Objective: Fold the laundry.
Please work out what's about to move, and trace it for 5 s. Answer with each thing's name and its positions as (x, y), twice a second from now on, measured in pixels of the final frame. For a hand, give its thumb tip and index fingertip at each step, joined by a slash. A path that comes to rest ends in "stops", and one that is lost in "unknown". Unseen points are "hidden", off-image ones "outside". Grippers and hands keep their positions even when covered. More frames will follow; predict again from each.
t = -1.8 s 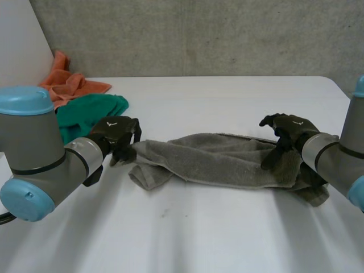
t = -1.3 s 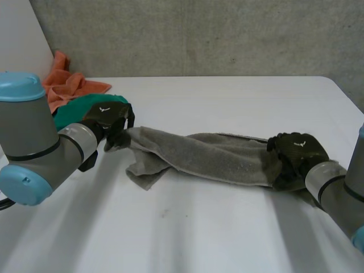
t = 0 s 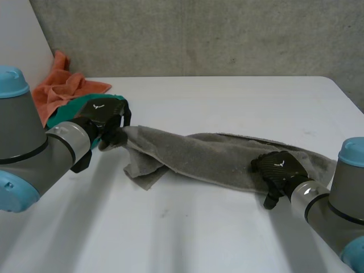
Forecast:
gray towel: (221, 161) (220, 159) (222, 154) (217, 149) (212, 144) (208, 139) (208, 139) (208, 136) (214, 171) (216, 179) (215, 168)
left robot hand: (121, 139)/(126, 127) (121, 140)/(126, 129) (119, 149)/(124, 137) (118, 152)/(122, 141) (117, 154)/(120, 144) (111, 151)/(114, 142) (109, 147)/(113, 137) (108, 148)/(112, 139) (103, 199)/(111, 189) (106, 196)/(113, 186) (114, 175)/(120, 163)
right robot hand: (268, 206)/(253, 168) (269, 180)/(261, 163) (310, 136)/(299, 125) (302, 152)/(286, 133) (294, 167)/(274, 142) (291, 173)/(275, 135) (295, 181)/(288, 147) (299, 164)/(293, 147) (324, 191)/(314, 183) (327, 181)/(314, 169) (305, 171)/(293, 147)

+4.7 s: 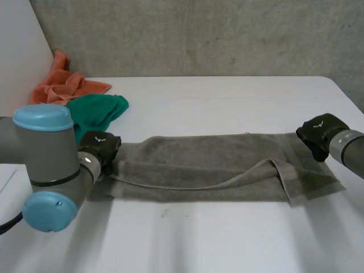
gray towel: (215, 168) (215, 168) (213, 168) (219, 170) (216, 164) (216, 162) (216, 162) (216, 162) (216, 162) (216, 162) (223, 163)
left robot hand: (110, 172)/(115, 162) (117, 176)/(123, 164) (115, 177)/(121, 165) (113, 187)/(120, 175) (118, 161)/(123, 148) (117, 147)/(125, 101) (125, 180)/(141, 135) (117, 126)/(127, 84) (119, 137)/(130, 92) (120, 149)/(133, 101) (121, 158)/(135, 108)
right robot hand: (320, 159)/(304, 143) (295, 179)/(287, 150) (289, 176)/(287, 159) (327, 174)/(317, 162) (300, 148)/(289, 139) (314, 115)/(297, 81) (309, 185)/(288, 146) (317, 181)/(300, 138) (324, 181)/(308, 143) (330, 182)/(316, 149) (335, 182)/(322, 153)

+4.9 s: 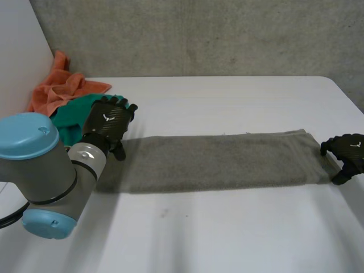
gray towel: (216, 162) (249, 164) (245, 166) (230, 167) (230, 168) (220, 170) (199, 173) (195, 176) (195, 176) (195, 176) (230, 149)
left robot hand: (121, 158)/(135, 107) (120, 160)/(134, 109) (120, 155)/(133, 103) (135, 152)/(149, 99) (164, 166)/(183, 114) (142, 149)/(159, 92) (163, 152)/(177, 94) (170, 200)/(181, 150) (180, 147)/(210, 86) (175, 158)/(213, 98) (173, 161)/(210, 103)
right robot hand: (335, 182)/(322, 153) outside (230, 149)/(217, 135) (222, 162)/(201, 129) (268, 180)/(251, 150) (255, 163)/(241, 142) (236, 160)/(221, 117) (226, 188)/(212, 146) (239, 183)/(233, 135) (224, 204)/(217, 163) (256, 155)/(252, 129)

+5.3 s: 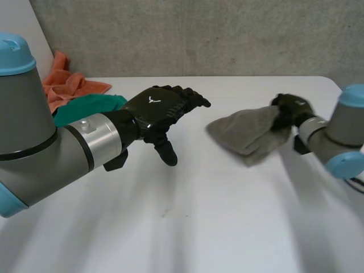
gray towel: (251, 133) (337, 120) (345, 121) stops
green towel: (83, 123) (83, 123) (83, 123) (83, 124) (83, 125) (90, 130) (124, 153) (158, 175) (183, 191) (175, 182) (169, 176)
left robot hand: (172, 163)/(209, 105) (173, 164)/(209, 107) (172, 167)/(206, 110) (140, 160)/(167, 115) (100, 150)/(118, 121) (74, 146)/(85, 127) (103, 162)/(118, 135) (132, 179)/(151, 144) (152, 181)/(174, 142) (136, 127)/(152, 99) (123, 93)/(136, 71)
right robot hand: (275, 126)/(273, 108) (361, 125)/(363, 110) outside outside outside (245, 191)/(219, 145) (249, 194)/(225, 148) (253, 198)/(231, 151) (256, 195)/(235, 148) (254, 167)/(227, 125) (234, 168)/(208, 132)

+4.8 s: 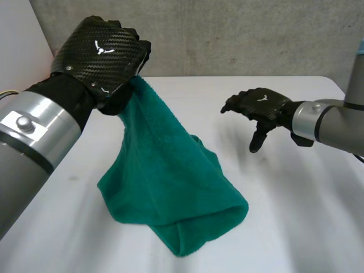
green towel: (169, 176) (168, 176) (173, 43) (209, 147) (213, 155) (212, 155) (208, 150) (208, 154) (200, 158) stops
left robot hand: (126, 94)/(139, 73) (118, 91)/(130, 68) outside (131, 143)/(141, 117) (127, 156)/(136, 135) (122, 157)/(132, 135) (113, 150)/(122, 128) (115, 155)/(125, 133) (110, 168)/(125, 136) (104, 179)/(121, 144) (103, 180)/(120, 145)
right robot hand: (253, 150)/(222, 111) (206, 196)/(185, 163) outside (258, 188)/(237, 162) (282, 163)/(258, 125) (289, 173)/(262, 145) (296, 140)/(280, 122) (295, 175)/(277, 148) (302, 185)/(282, 155) (313, 182)/(295, 153) (316, 177)/(300, 151)

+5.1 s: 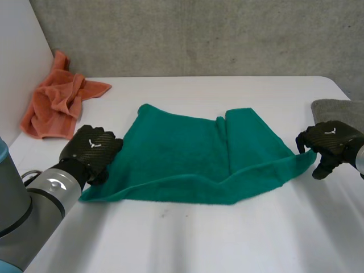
green towel: (199, 159) (199, 159) (199, 159) (200, 154) (201, 148) (203, 142) (203, 153) (202, 169) (203, 170) (203, 159) (202, 160)
left robot hand: (104, 179)/(120, 145) (104, 179)/(120, 144) (100, 210)/(119, 165) (99, 187)/(116, 148) (99, 150)/(112, 121) (99, 114)/(109, 95) (89, 142)/(102, 124) (77, 186)/(94, 167) (84, 181)/(99, 163) (107, 139)/(116, 118) (108, 149)/(123, 116)
right robot hand: (316, 176)/(301, 151) (316, 176)/(301, 151) (305, 192)/(281, 152) (305, 168)/(283, 132) (308, 134)/(289, 107) (311, 100)/(296, 81) (322, 127)/(304, 110) (335, 170)/(313, 152) (324, 172)/(305, 156) (298, 148)/(283, 124) (300, 164)/(280, 123)

